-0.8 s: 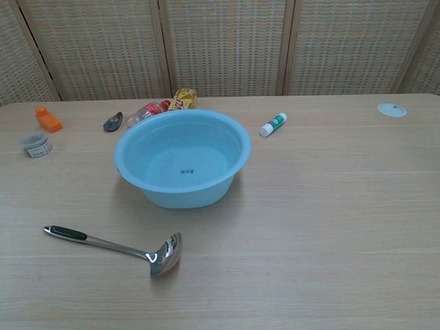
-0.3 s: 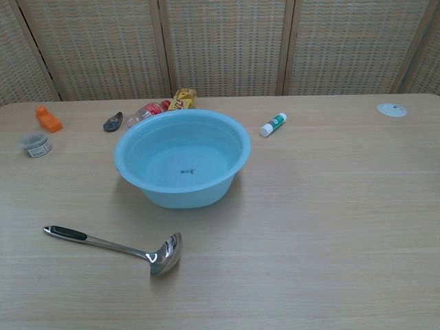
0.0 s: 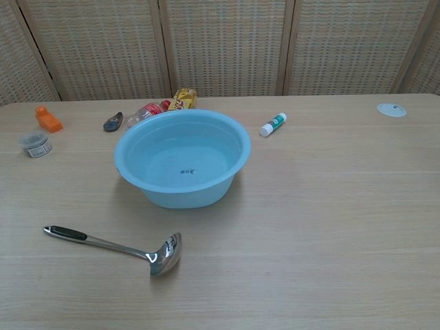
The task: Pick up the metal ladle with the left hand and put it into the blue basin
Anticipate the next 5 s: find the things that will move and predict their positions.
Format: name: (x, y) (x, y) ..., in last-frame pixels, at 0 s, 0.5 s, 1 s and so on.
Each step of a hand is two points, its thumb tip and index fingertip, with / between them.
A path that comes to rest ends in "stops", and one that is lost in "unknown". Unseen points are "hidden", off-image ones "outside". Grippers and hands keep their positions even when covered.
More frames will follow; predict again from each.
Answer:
metal ladle with black handle: (120, 249) (120, 249) (120, 249) (120, 249) (120, 249) (120, 249) (122, 247) (126, 236) (133, 198) (144, 140) (154, 135)
left five-fingered robot hand: outside (25, 237)/(55, 191) (46, 238)/(57, 216) (63, 237)/(71, 224) (72, 240)/(79, 228) (75, 240)/(82, 229) (77, 237)/(84, 227) (71, 214)/(79, 204) (71, 172)/(79, 162) (86, 114)/(93, 106) (104, 102)/(110, 97)

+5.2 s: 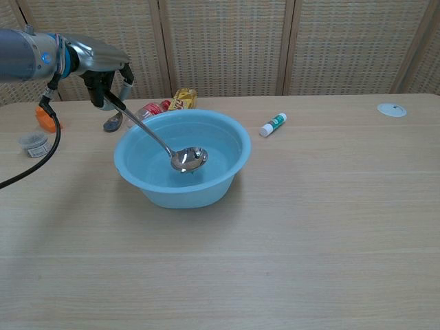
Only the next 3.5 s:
metal ladle with black handle: (161, 140) (171, 151) (174, 155) (174, 156) (175, 148) (170, 132) (161, 107) (159, 96)
left five-fingered robot hand: (115, 105)/(120, 100) (130, 113)/(135, 108) (135, 119)/(140, 115) (134, 123)/(140, 118) (130, 111)/(135, 105) (124, 95)/(130, 89) (113, 67)/(120, 61) (109, 54)/(115, 48)

